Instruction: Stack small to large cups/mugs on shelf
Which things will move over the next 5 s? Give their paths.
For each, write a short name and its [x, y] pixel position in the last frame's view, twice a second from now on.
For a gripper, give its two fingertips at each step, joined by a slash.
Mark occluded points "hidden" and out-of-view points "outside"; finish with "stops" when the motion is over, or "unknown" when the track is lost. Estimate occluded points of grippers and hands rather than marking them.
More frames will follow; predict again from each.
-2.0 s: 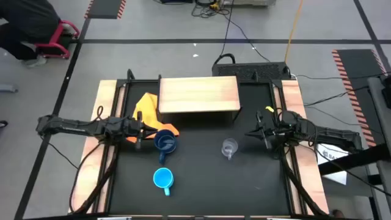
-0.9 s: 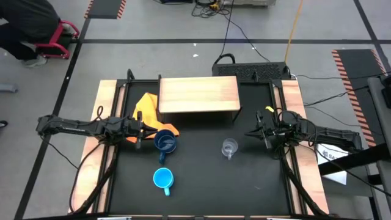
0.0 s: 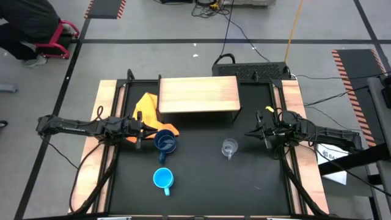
left gripper: [158, 131]/[158, 130] [158, 131]/[158, 130] [158, 131]/[158, 130] [158, 131]/[158, 130] [158, 131]/[158, 130] [158, 131]/[158, 130] [158, 131]/[158, 130] [157, 129]/[157, 128] [155, 124]/[155, 123] [160, 122]/[160, 120] [163, 124]/[163, 123]

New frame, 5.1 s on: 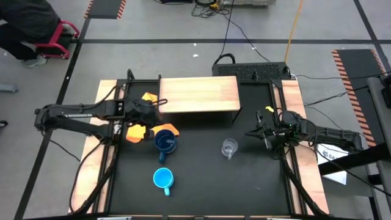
left gripper: [162, 125]/[162, 123] [161, 133]/[161, 132] [160, 137]/[161, 136] [161, 137]/[162, 136] [160, 138]/[166, 129] [161, 136]/[167, 125] [161, 135]/[167, 124] [160, 136]/[167, 125] [160, 139]/[166, 128] [160, 142]/[166, 131] [160, 142]/[166, 132]

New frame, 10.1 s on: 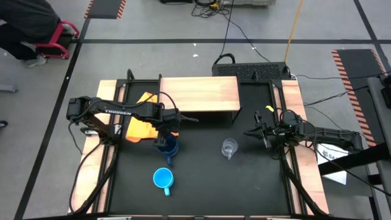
dark blue mug: [167, 146] [168, 146] [168, 146] [168, 146] [168, 143] [162, 138] [154, 138] [149, 137] [155, 130] [161, 122] [165, 118]
left gripper: [161, 139]/[162, 137] [161, 139]/[162, 137] [161, 139]/[162, 137] [161, 138]/[162, 136] [160, 135]/[161, 133] [154, 129]/[155, 127] [147, 129]/[148, 127] [143, 128]/[144, 126] [150, 120]/[151, 118] [157, 113]/[157, 111] [160, 109]/[161, 107]

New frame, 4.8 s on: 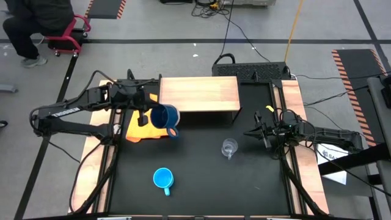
dark blue mug: [165, 118] [165, 117] [171, 106] [173, 93] [182, 89] [179, 86] [173, 88] [174, 88] [173, 89] [170, 89] [170, 93]
left gripper: [161, 109]/[161, 107] [160, 108]/[161, 106] [166, 97]/[167, 95] [168, 84]/[169, 82] [178, 79]/[178, 77] [175, 77]/[175, 75] [167, 80]/[168, 78] [169, 80]/[170, 78] [168, 81]/[169, 79] [166, 81]/[167, 80] [166, 85]/[167, 83]

